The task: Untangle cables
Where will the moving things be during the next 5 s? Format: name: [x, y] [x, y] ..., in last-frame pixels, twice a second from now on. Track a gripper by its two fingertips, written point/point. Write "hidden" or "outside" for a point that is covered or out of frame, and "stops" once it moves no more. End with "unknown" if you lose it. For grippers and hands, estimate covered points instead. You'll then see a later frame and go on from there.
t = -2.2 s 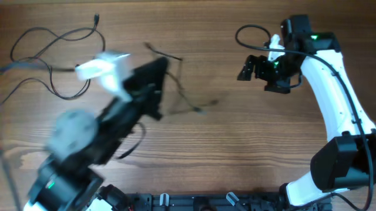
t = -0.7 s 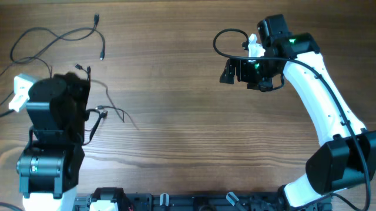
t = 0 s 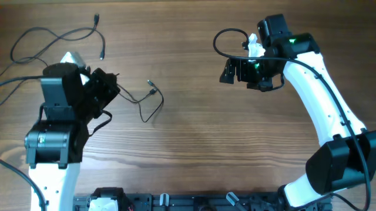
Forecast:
thin black cable: [135, 98] [97, 111] [74, 123] [51, 130] [40, 128] [36, 123] [36, 123] [36, 123] [36, 123] [36, 126] [36, 131]
robot's left gripper: [113, 76]/[113, 76] [40, 100]/[40, 99] [7, 118]/[7, 118] outside outside outside [13, 122]/[28, 99] [4, 119]/[18, 100] [12, 119]/[12, 118] [3, 121]/[3, 121] outside

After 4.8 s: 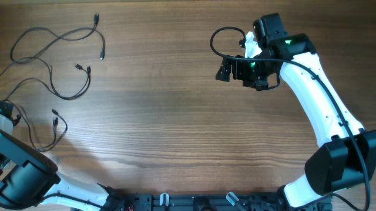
thin black cable: [36, 127] [36, 137] [35, 138] stops
robot's left gripper: outside outside outside outside/[0, 120] outside [75, 98]/[92, 76] [95, 114]/[118, 98] [95, 157]/[131, 157] [98, 172]/[137, 176] stops
robot's right gripper: [217, 77]/[242, 84] [217, 78]/[242, 83] [217, 78]/[242, 83] [217, 78]/[242, 83] [218, 79]/[243, 84] [243, 88]/[275, 92] [270, 111]/[306, 113] [272, 120]/[304, 123] [269, 114]/[301, 118] [267, 112]/[299, 117] [266, 112]/[298, 116]

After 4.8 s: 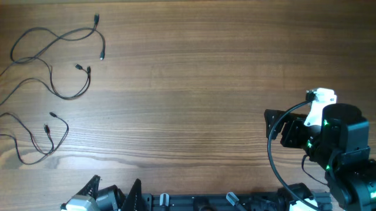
robot's left gripper: [98, 172]/[137, 176] [98, 172]/[137, 176] [98, 172]/[137, 176] [99, 173]/[137, 176] [102, 176]/[139, 178] [102, 176]/[139, 179] [104, 179]/[140, 180] stops
robot's right gripper: [266, 112]/[299, 116] [266, 112]/[298, 116] [266, 112]/[298, 116] [267, 113]/[300, 117] [268, 113]/[300, 117] [281, 117]/[315, 120] [268, 111]/[300, 105] [265, 110]/[297, 103] [265, 110]/[295, 106] [268, 110]/[300, 106] [268, 110]/[301, 106]

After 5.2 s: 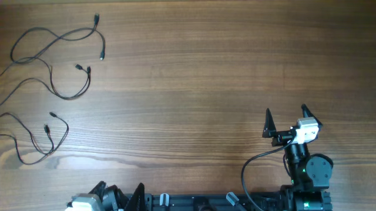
robot's left gripper: [104, 179]/[140, 180] [104, 179]/[140, 180] [106, 181]/[141, 182] [103, 164]/[134, 167] [98, 127]/[130, 130] [111, 111]/[141, 116] [109, 111]/[138, 113] [97, 112]/[129, 112] [92, 113]/[124, 111] stops

